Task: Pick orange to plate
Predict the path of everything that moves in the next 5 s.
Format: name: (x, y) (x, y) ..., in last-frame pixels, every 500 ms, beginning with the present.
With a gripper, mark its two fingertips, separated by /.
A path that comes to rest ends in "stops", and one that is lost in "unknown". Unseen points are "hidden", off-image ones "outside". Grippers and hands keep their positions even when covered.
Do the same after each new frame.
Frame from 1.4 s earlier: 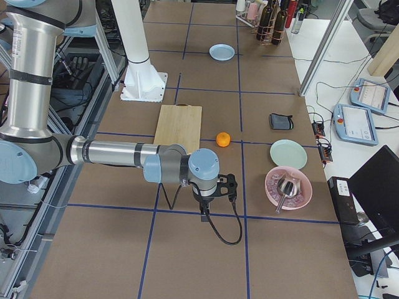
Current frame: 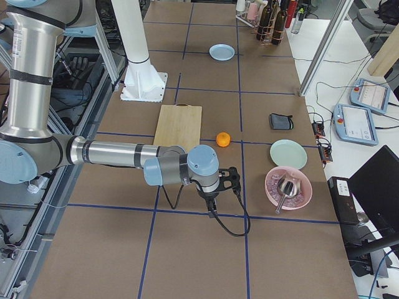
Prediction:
light blue plate: (222, 52) (222, 52) (222, 52) (222, 52) (222, 52) (222, 52) (223, 54) (226, 59) (229, 65) (224, 80) (222, 87)
robot's left gripper: outside (239, 0)/(233, 5) (230, 23)/(226, 27) (224, 37)/(222, 41) (223, 41)/(222, 45) (222, 43)/(222, 46) (221, 46)/(221, 47) (222, 47)/(222, 47) (229, 58)/(229, 58) (223, 72)/(223, 72) (221, 78)/(221, 78)

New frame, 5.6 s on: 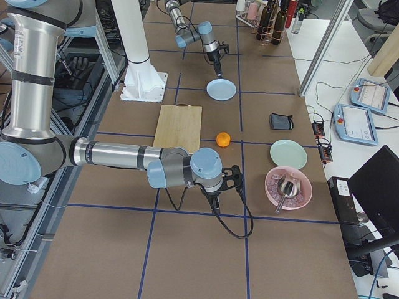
orange: (223, 140) (223, 140) (223, 140) (223, 140) (223, 140) (223, 140) (223, 140) (223, 140) (224, 132) (226, 118) (228, 105)
robot's left gripper: (221, 75)/(220, 79) (228, 50)/(224, 57) (244, 16)/(238, 22) (237, 0)/(234, 6) outside outside stops
robot's right gripper: (212, 186)/(216, 208) (221, 174)/(228, 195) (232, 152)/(239, 170) (238, 135)/(243, 152) (236, 120)/(240, 136) (229, 122)/(233, 136) (226, 128)/(229, 141) (225, 130)/(228, 143) (223, 135)/(226, 148) (223, 133)/(225, 143) (227, 108)/(229, 117)

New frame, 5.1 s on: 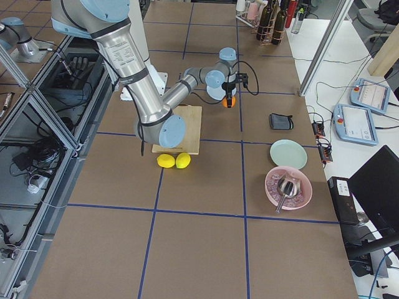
orange: (229, 101) (226, 95) (223, 89) stops
robot's right gripper: (229, 98)/(229, 107) (228, 82)/(227, 89) (224, 84)/(223, 92) (230, 81)/(229, 91) (245, 90)/(246, 103) (248, 124)/(255, 139) (237, 167)/(245, 185) (213, 194)/(217, 216) (211, 194)/(215, 216) stops

